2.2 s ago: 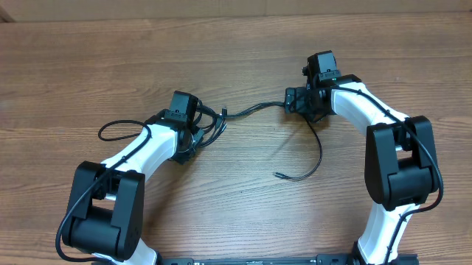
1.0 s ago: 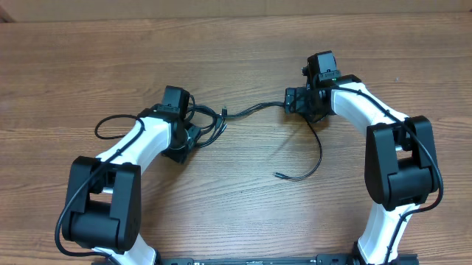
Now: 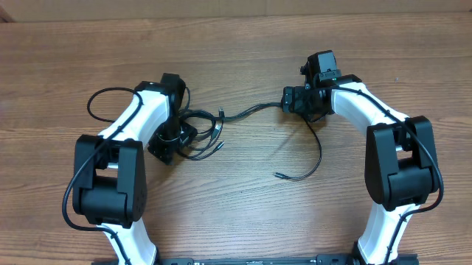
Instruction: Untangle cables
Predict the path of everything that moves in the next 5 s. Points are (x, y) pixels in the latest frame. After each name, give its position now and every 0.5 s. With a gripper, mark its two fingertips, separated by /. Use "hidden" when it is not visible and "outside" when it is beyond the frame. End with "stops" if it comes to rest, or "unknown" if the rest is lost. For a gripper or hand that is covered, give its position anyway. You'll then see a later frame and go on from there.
bundle of black cables: (238, 132) (238, 132) (235, 137) (228, 145) (222, 147) stops
robot's left gripper: (170, 164)/(187, 146) (185, 162)/(200, 146) (180, 167)/(198, 155) (134, 172)/(160, 159) (161, 169)/(185, 157) (159, 169)/(180, 158) (164, 172)/(186, 161) (163, 171)/(186, 160) (164, 170)/(188, 158) (163, 169)/(188, 158) (160, 177)/(185, 165)
robot's right gripper: (283, 104)/(313, 106) (283, 104)/(313, 106) (283, 104)/(313, 106) (283, 104)/(313, 106) (267, 113)/(293, 117) (245, 115)/(263, 124) (206, 141)/(230, 146) (205, 140)/(227, 150) (206, 127)/(217, 135) (199, 122)/(210, 128) (206, 119)/(219, 125)

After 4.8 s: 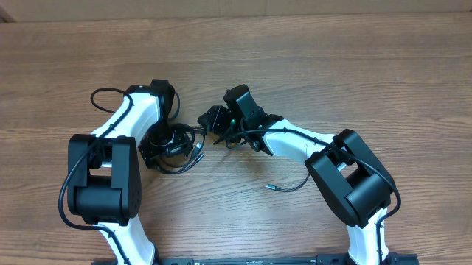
robot's left gripper: (160, 169)/(185, 157) (156, 190)/(183, 179) (135, 200)/(160, 194) (134, 172)/(160, 164) (145, 177)/(172, 169) (141, 195)/(173, 187) (117, 187)/(149, 171) (116, 166)/(149, 149) (160, 170)/(160, 170) (157, 192)/(168, 183) (160, 205)/(171, 189)
robot's right gripper: (202, 120)/(214, 127) (212, 114)/(228, 122) (217, 112)/(239, 119) (239, 115)/(264, 123) (282, 138)/(316, 137) (297, 135)/(332, 135) (321, 126)/(355, 131) (322, 120)/(355, 126) (322, 123)/(355, 129) (314, 124)/(346, 131) (312, 124)/(345, 131)

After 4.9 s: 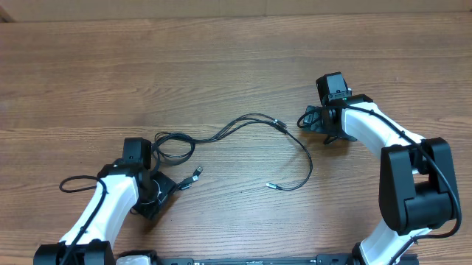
robot's left gripper: (159, 209)/(171, 192) (163, 204)/(174, 186) (162, 198)/(172, 177) (162, 201)/(168, 183) (161, 196)/(166, 181) (159, 196)/(165, 181) (158, 196)/(163, 181) (157, 194)/(162, 179) (160, 183)/(160, 182) (163, 173)/(164, 172) (162, 174)/(162, 174)

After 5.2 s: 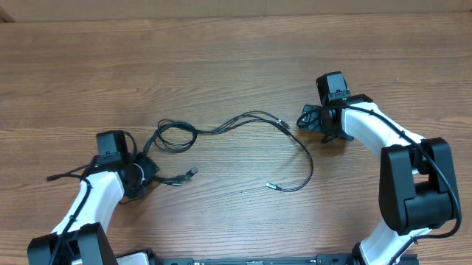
bundle of black cables: (215, 144) (205, 148) (205, 148) (205, 148) (207, 146) (211, 144) (218, 142) (222, 141) stops
robot's left gripper: (150, 176)/(151, 176) (117, 181)/(125, 175) (115, 146)/(132, 130) (145, 163)/(164, 148) (156, 156)/(167, 145) (170, 148)/(175, 143) (186, 139)/(186, 139) (182, 132)/(196, 132) (173, 126)/(191, 123) (182, 125)/(196, 122) (188, 123)/(189, 123)
robot's right gripper: (308, 122)/(340, 129) (308, 122)/(340, 129) (308, 122)/(340, 129) (308, 122)/(340, 129) (307, 123)/(339, 130) (306, 122)/(338, 130) (291, 113)/(320, 120) (290, 125)/(320, 130) (286, 118)/(315, 125) (284, 121)/(313, 129) (279, 123)/(306, 131)

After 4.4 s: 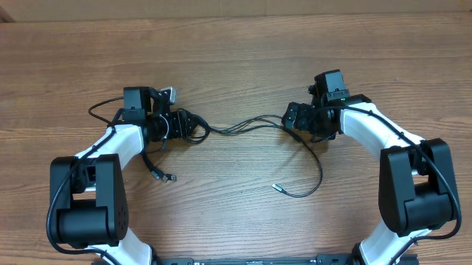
bundle of black cables: (222, 141) (224, 140) (226, 139) (228, 138) (229, 137) (230, 136) (231, 136) (232, 136) (233, 136) (232, 138) (232, 140)
robot's left gripper: (182, 124)/(197, 122) (187, 124)/(188, 123) (196, 118)/(196, 118) (194, 117)/(194, 117) (196, 117)/(197, 117) (202, 119)/(202, 119) (202, 118)/(202, 118) (203, 119)/(203, 119) stops
robot's right gripper: (284, 121)/(313, 129) (280, 123)/(308, 131) (271, 124)/(296, 133) (236, 134)/(260, 135) (211, 129)/(233, 121) (213, 128)/(237, 121) (227, 113)/(245, 110) (220, 121)/(245, 116) (227, 115)/(256, 109) (219, 133)/(247, 126) (212, 137)/(239, 130)

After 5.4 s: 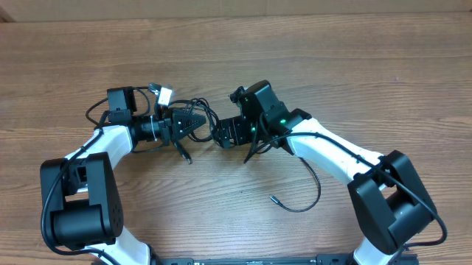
bundle of black cables: (232, 140) (232, 140) (232, 140) (232, 139) (232, 139) (232, 138) (232, 137) (234, 136) (239, 135) (252, 135) (253, 135)
robot's left gripper: (205, 119)/(205, 119) (205, 119)/(205, 119) (205, 119)/(205, 119) (205, 119)/(205, 119) (205, 119)/(205, 119) (205, 119)/(205, 119) (205, 119)/(205, 119) (205, 119)/(205, 119) (203, 118)/(203, 118) (196, 118)/(196, 118) (193, 121)/(193, 121)
robot's right gripper: (214, 135)/(241, 127) (219, 126)/(244, 119) (216, 123)/(244, 114) (217, 118)/(245, 109) (216, 115)/(245, 105) (215, 114)/(245, 104) (214, 111)/(243, 101) (212, 106)/(241, 97) (249, 112)/(281, 110) (275, 113)/(307, 118) (279, 116)/(310, 125)

